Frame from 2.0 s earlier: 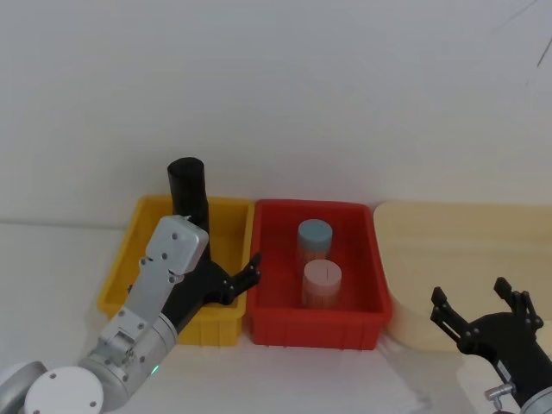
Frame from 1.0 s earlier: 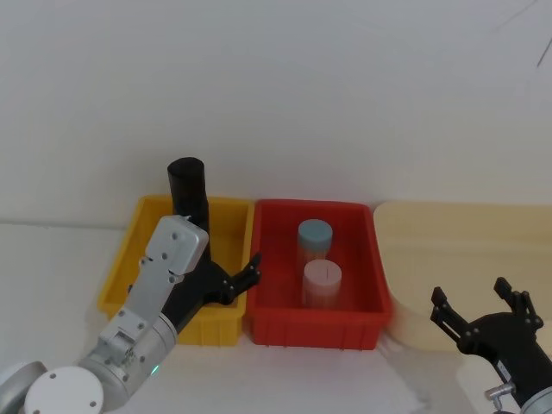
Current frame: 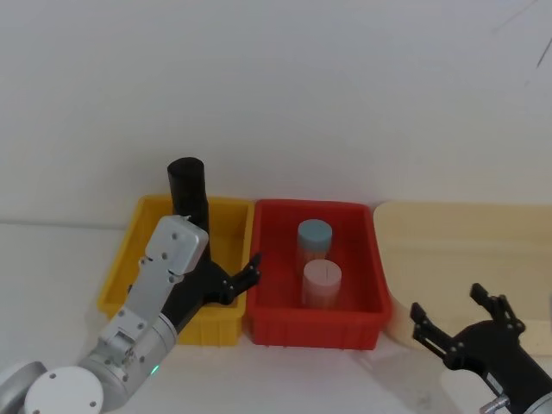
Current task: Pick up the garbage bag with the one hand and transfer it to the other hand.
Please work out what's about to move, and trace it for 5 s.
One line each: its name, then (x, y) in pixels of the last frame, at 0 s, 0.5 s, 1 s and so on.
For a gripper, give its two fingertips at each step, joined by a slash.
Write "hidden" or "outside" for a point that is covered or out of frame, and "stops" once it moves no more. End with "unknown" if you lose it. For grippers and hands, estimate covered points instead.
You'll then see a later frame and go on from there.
pink-lidded toothpick jar: (321, 284) (321, 284) (321, 284) (321, 284) (321, 284) (321, 283) (323, 280) (325, 278) (345, 263) (394, 229) (439, 211)
robot's right gripper: (413, 308)/(470, 288) (362, 312)/(413, 282) (336, 310)/(379, 275) (325, 296)/(365, 260) (316, 291)/(354, 255) (309, 288)/(346, 253) (307, 287)/(341, 255) (310, 282)/(335, 258) (315, 268)/(341, 244) (361, 209)/(392, 188) (430, 203)/(465, 186)

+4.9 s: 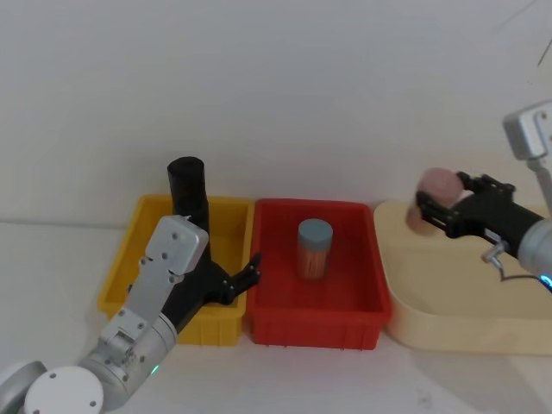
pink-lidded toothpick jar: (434, 201) (458, 250) (430, 282) (433, 286) stops
black garbage bag roll: (191, 249) (191, 249) (191, 249) (191, 249) (191, 249) (191, 249) (191, 249) (192, 249) (198, 246) (202, 232) (207, 189)
robot's left gripper: (209, 220)/(260, 252) (209, 220)/(260, 252) (209, 220)/(260, 252) (216, 226)/(265, 261) (191, 237)/(241, 270) (155, 216)/(208, 242) (165, 200)/(215, 223) (189, 200)/(235, 221) (208, 204)/(235, 217) (213, 203)/(233, 212) (218, 148)/(236, 156)
robot's right gripper: (421, 197)/(456, 179) (445, 232)/(483, 213) (445, 248)/(495, 224) (447, 252)/(497, 227) stops

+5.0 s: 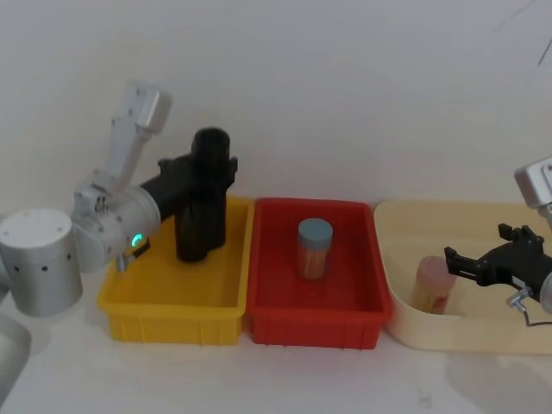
black garbage bag roll: (207, 189) (241, 153) (311, 144) (353, 145) (368, 146) (373, 147) (373, 147) (373, 147) (373, 147) (389, 152) (429, 166)
robot's left gripper: (218, 148)/(236, 156) (254, 109)/(272, 117) (329, 100)/(347, 108) (374, 103)/(391, 112) (388, 105)/(405, 114) (392, 105)/(409, 115) (393, 106)/(410, 115) (394, 106)/(410, 115) (393, 105)/(410, 115) (388, 102)/(419, 120) (381, 98)/(424, 124)
robot's right gripper: (447, 253)/(497, 229) (447, 253)/(497, 229) (447, 253)/(497, 229) (445, 248)/(495, 224) (423, 221)/(471, 192) (384, 209)/(429, 177) (359, 198)/(400, 166) (336, 186)/(374, 156) (334, 176)/(356, 159) (339, 180)/(360, 163) (366, 196)/(389, 181)

